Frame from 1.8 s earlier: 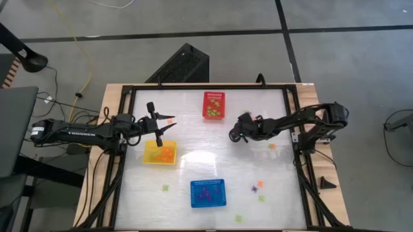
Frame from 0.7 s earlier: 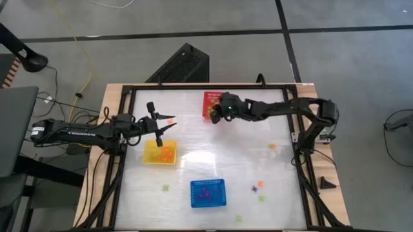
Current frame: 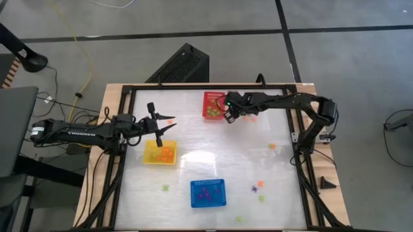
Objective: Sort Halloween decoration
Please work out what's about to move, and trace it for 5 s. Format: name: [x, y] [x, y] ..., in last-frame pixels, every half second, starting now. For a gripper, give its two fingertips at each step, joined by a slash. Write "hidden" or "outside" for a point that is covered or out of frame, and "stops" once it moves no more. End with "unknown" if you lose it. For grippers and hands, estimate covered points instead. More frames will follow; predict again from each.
robot's left gripper: [175, 117]/[177, 123] [175, 117]/[177, 123] [175, 118]/[177, 123] [175, 118]/[177, 123] [168, 123]/[169, 128] [157, 126]/[158, 132] stops
robot's right gripper: [234, 111]/[239, 107] [249, 113]/[254, 111] [251, 120]/[256, 117] [252, 120]/[256, 119] [250, 121]/[250, 121] [204, 134]/[205, 133] [169, 155]/[169, 155] [164, 153]/[164, 148] [197, 156]/[197, 149] [251, 170]/[253, 163] [257, 188]/[259, 182]

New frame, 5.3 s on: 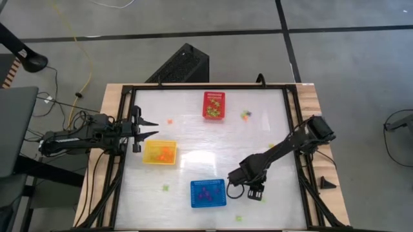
robot's right gripper: [260, 188]/[261, 181] [260, 186]/[261, 180] [262, 185]/[262, 179] [258, 176]/[258, 176] [204, 156]/[204, 155] [166, 150]/[166, 149] [160, 149]/[160, 146] [164, 140]/[165, 134] [168, 120]/[171, 115] [166, 122]/[170, 114] [172, 123]/[175, 117]

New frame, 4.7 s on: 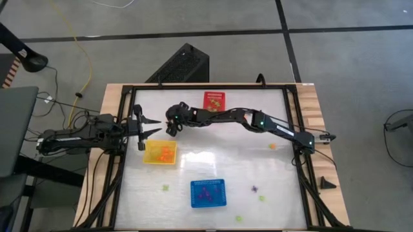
robot's right gripper: [168, 122]/[172, 114] [172, 121]/[173, 118] [165, 129]/[165, 128] [161, 155]/[161, 153] [165, 150]/[165, 142] [203, 144]/[203, 137] [231, 116]/[233, 109] [243, 110]/[249, 107] [245, 113]/[249, 110] [244, 107]/[244, 107] [241, 110]/[243, 109]

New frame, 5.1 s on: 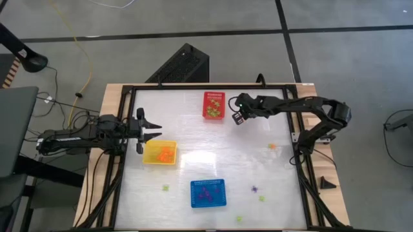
robot's left gripper: [162, 127]/[162, 133] [161, 133]/[160, 138] [154, 127]/[154, 133] [158, 133]/[157, 138] [159, 132]/[158, 137] [159, 132]/[158, 137] [159, 132]/[159, 137] [161, 135]/[161, 140] [160, 130]/[160, 135] [162, 130]/[161, 135] [162, 128]/[163, 133]

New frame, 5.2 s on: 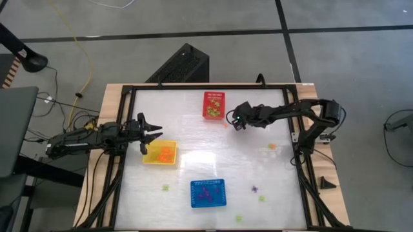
robot's right gripper: [242, 117]/[249, 113] [247, 115]/[249, 114] [242, 113]/[242, 113] [219, 110]/[220, 109] [215, 104]/[217, 103] [214, 117]/[219, 112] [222, 129]/[227, 124] [224, 127]/[229, 123] [226, 129]/[231, 125] [227, 128]/[227, 128] [224, 129]/[225, 129]

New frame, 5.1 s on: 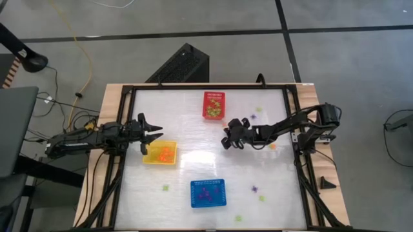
orange toy spider: [225, 125] [224, 125] [223, 125] [223, 125] [224, 127] [220, 132] [219, 134] [217, 135] [214, 141] [212, 149] [210, 155]
robot's right gripper: [224, 130]/[225, 129] [224, 128]/[230, 123] [222, 130]/[228, 125] [225, 126]/[225, 126] [225, 126]/[225, 126] [222, 129]/[222, 129] [220, 132]/[222, 129] [217, 135]/[222, 130] [219, 135]/[219, 134] [204, 143]/[204, 143] [207, 150]/[209, 144]

